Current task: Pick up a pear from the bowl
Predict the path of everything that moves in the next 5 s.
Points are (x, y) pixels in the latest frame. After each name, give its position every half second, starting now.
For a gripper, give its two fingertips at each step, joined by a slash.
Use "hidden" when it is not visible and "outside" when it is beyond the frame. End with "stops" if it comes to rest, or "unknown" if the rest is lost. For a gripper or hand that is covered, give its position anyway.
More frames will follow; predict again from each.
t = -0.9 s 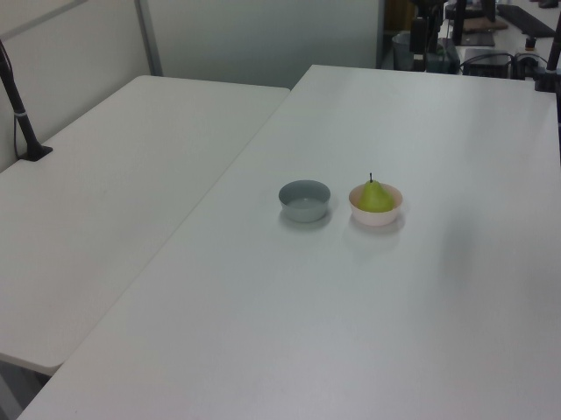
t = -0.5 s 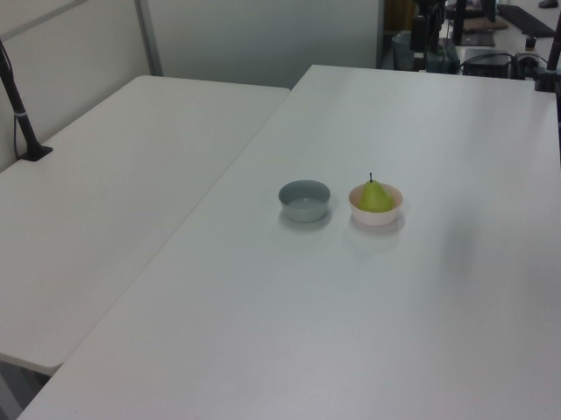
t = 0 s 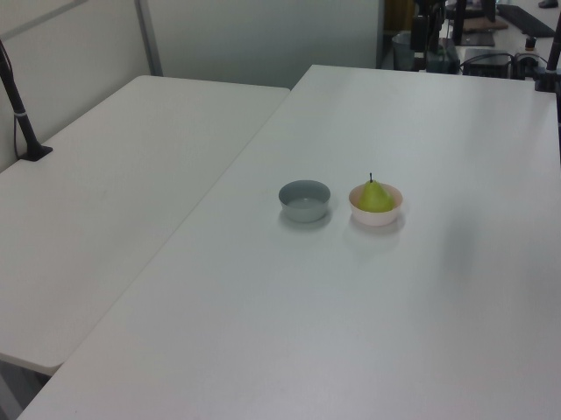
green pear: (375, 199) (375, 199) (375, 199) (375, 199) (375, 199) (375, 199) (375, 199) (376, 188) (384, 145) (394, 110) (397, 105)
gripper: (432, 52)/(420, 69) (424, 57)/(417, 75) (400, 102)/(397, 122) (384, 151)/(383, 173) (382, 179)/(383, 200) (379, 190)/(379, 210) (377, 193)/(377, 210) (375, 188)/(375, 205) (380, 150)/(379, 166) (397, 104)/(393, 118) (406, 89)/(401, 101)

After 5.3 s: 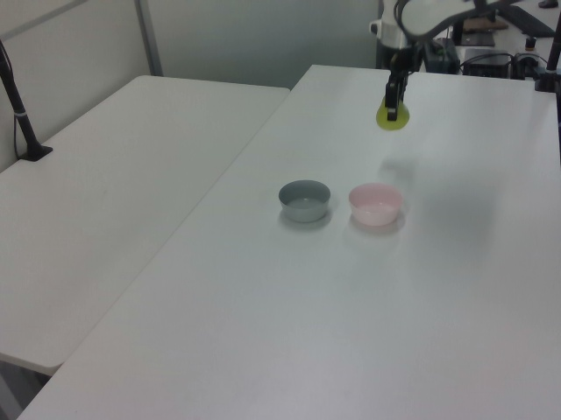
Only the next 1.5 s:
green pear: (393, 114) (386, 143) stops
gripper: (399, 107)/(393, 119) (391, 136)/(386, 149) (391, 134)/(385, 150) (393, 109)/(386, 126)

